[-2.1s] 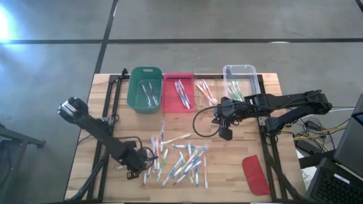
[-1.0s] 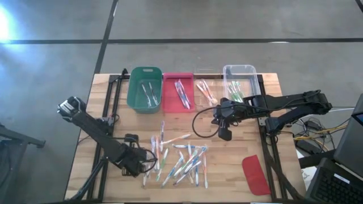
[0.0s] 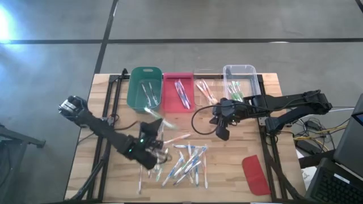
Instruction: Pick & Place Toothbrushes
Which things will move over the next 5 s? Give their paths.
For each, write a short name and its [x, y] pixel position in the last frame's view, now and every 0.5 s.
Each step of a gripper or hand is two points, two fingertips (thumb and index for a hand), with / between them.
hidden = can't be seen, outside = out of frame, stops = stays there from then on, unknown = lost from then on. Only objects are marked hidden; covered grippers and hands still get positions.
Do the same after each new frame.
green and white toothbrush: [160, 118] [181, 124] [184, 119] [187, 115] [187, 114] [187, 115] [193, 110] [208, 96] [223, 82] [233, 76] [234, 82]
robot's left gripper: [162, 118]/[162, 119] [182, 124]/[182, 124] [186, 122]/[186, 122] [188, 117]/[188, 117] [189, 117]/[189, 116] [189, 116]/[189, 116] [190, 119]/[189, 118] [185, 113]/[186, 118] [179, 125]/[178, 132] [165, 119]/[165, 125] [162, 119]/[161, 125]
robot's right gripper: [210, 123]/[210, 122] [208, 121]/[208, 121] [202, 122]/[202, 122] [199, 125]/[199, 122] [193, 133]/[193, 127] [191, 130]/[191, 125] [191, 126]/[191, 125] [207, 104]/[207, 103] [227, 86]/[228, 85] [241, 80]/[241, 80] [245, 87]/[245, 87]

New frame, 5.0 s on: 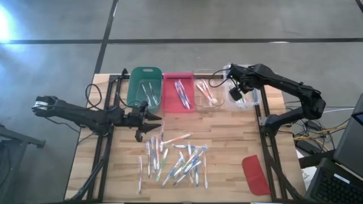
green and white toothbrush: [234, 82] [236, 88] [239, 92] [240, 93] [241, 93] [242, 94] stops
robot's left gripper: [162, 119]/[161, 125] [162, 119]/[161, 125] [162, 119]/[161, 125] [162, 119]/[161, 125] [162, 119]/[162, 125] [164, 121]/[163, 127] [169, 123]/[168, 129] [175, 132]/[174, 139] [173, 128]/[173, 135] [160, 119]/[160, 125] [154, 114]/[154, 120]
robot's right gripper: [245, 87]/[245, 87] [246, 90]/[247, 90] [245, 93]/[245, 92] [243, 92]/[246, 90] [238, 85]/[243, 82] [228, 80]/[230, 79] [220, 91]/[220, 91] [220, 100]/[220, 100] [219, 129]/[219, 129] [216, 150]/[216, 150] [209, 157]/[210, 157]

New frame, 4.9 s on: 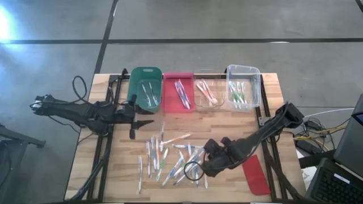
orange and white toothbrush: [205, 170] [205, 170] [205, 170] hidden hidden hidden [215, 108] [210, 94] [207, 88] [205, 83] [204, 88]
robot's right gripper: [210, 156]/[210, 156] [206, 162]/[209, 159] [204, 170]/[209, 165] [206, 169]/[209, 165] [225, 157]/[225, 157] [226, 135]/[226, 135] [218, 110]/[218, 109] [211, 95]/[212, 95] [207, 86]/[207, 86] [205, 83]/[206, 83] [207, 87]/[207, 86]

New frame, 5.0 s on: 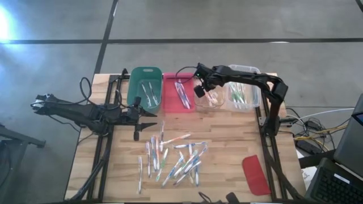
robot's right gripper: [207, 87]/[207, 86] [207, 91]/[208, 90] [206, 89]/[210, 87] [216, 75]/[219, 73] [231, 74]/[231, 74] [232, 73]/[232, 73] [230, 71]/[230, 71] [226, 71]/[226, 71] [231, 66]/[231, 66] [234, 66]/[234, 66] [227, 80]/[227, 80]

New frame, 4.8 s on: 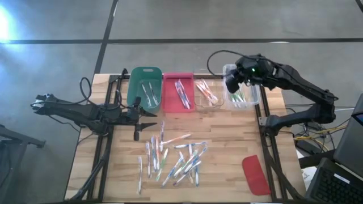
robot's left gripper: [157, 116]/[157, 123] [157, 116]/[157, 123] [160, 124]/[160, 129] [161, 146]/[162, 148] [157, 158]/[156, 159] [158, 158]/[157, 159] [158, 155]/[155, 158] stops
robot's right gripper: [231, 72]/[231, 72] [223, 96]/[223, 96] [227, 119]/[227, 119] [231, 114]/[231, 114] [231, 113]/[231, 113] [231, 114]/[231, 114] [231, 114]/[231, 114] [231, 114]/[231, 114] [231, 114]/[231, 114] [240, 117]/[240, 117] [249, 105]/[249, 105]

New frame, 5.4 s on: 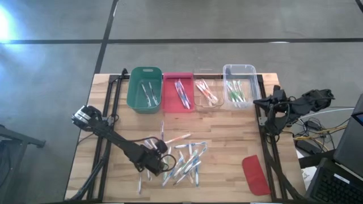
purple and white toothbrush: [156, 154] [161, 146] [167, 134] [175, 114] [177, 97] [178, 91] [179, 92] [180, 94] stops
human hand: outside outside outside outside outside [149, 203]/[157, 195] [148, 202]/[158, 191] [148, 202]/[159, 188] [149, 202]/[159, 189] [148, 203]/[155, 198] outside
robot's left gripper: [156, 156]/[156, 156] [158, 155]/[158, 155] [169, 138]/[169, 138] [176, 116]/[176, 116] [179, 97]/[179, 97] [180, 91]/[180, 91] [181, 91]/[181, 91] [181, 94]/[181, 94] [181, 94]/[180, 95] [180, 90]/[178, 92] [179, 88]/[178, 91]

